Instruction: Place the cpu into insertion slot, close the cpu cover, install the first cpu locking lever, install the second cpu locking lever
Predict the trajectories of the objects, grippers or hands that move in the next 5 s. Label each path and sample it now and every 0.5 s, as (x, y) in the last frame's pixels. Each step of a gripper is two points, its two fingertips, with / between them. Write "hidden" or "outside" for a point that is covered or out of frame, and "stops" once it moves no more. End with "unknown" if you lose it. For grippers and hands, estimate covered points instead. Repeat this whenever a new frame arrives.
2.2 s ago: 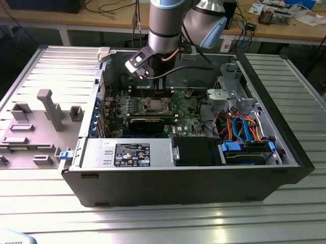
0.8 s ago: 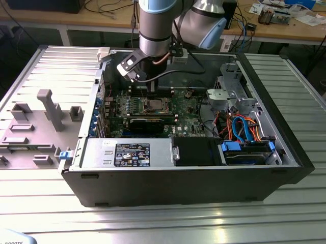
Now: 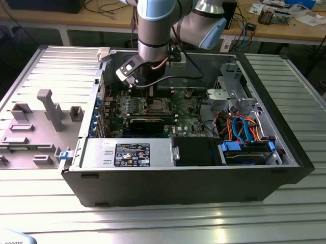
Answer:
metal CPU socket cover: (148, 102) (151, 103) (154, 104) stops
gripper: (150, 103)/(150, 103) (149, 104)/(149, 104) (149, 102)/(149, 102) (150, 102)/(150, 102) (152, 102)/(152, 102) (152, 102)/(152, 102) (155, 102)/(155, 102) (155, 102)/(155, 102) (155, 102)/(155, 102) (155, 101)/(155, 101) (155, 98)/(155, 98)

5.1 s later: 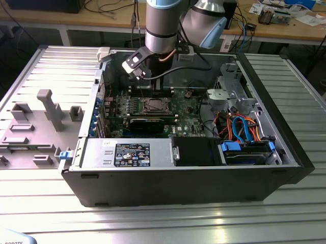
gripper: (155, 97)/(155, 97) (155, 96)/(155, 95) (156, 94)/(156, 94) (156, 92)/(156, 92) stops

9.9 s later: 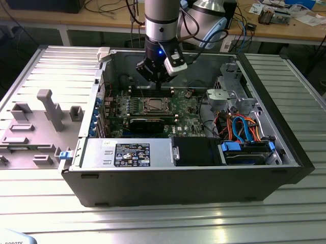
gripper: (158, 91)/(158, 91) (155, 91)/(155, 91) (151, 91)/(150, 91) (148, 90)/(148, 91) (147, 90)/(147, 90) (147, 90)/(147, 90) (146, 90)/(146, 90) (143, 90)/(142, 90) (137, 90)/(136, 90) (135, 89)/(135, 89) (135, 87)/(135, 87)

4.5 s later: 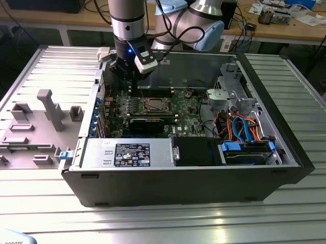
metal CPU locking lever: (141, 90) (141, 90) (141, 90) (141, 90) (143, 90) (148, 91) (152, 92) stops
gripper: (135, 89)/(135, 89) (135, 87)/(135, 87) (135, 85)/(135, 85) (136, 86)/(136, 86) (139, 86)/(139, 86) (142, 86)/(142, 86) (144, 87)/(144, 87) (145, 87)/(144, 87) (147, 89)/(147, 89) (148, 89)/(148, 89) (150, 90)/(150, 90)

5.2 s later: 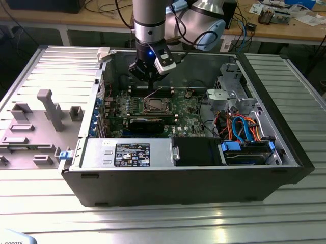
gripper: (151, 90)/(151, 90) (152, 91)/(152, 91) (152, 92)/(152, 92) (154, 92)/(154, 92) (155, 93)/(155, 93) (157, 94)/(157, 94) (160, 97)/(159, 97) stops

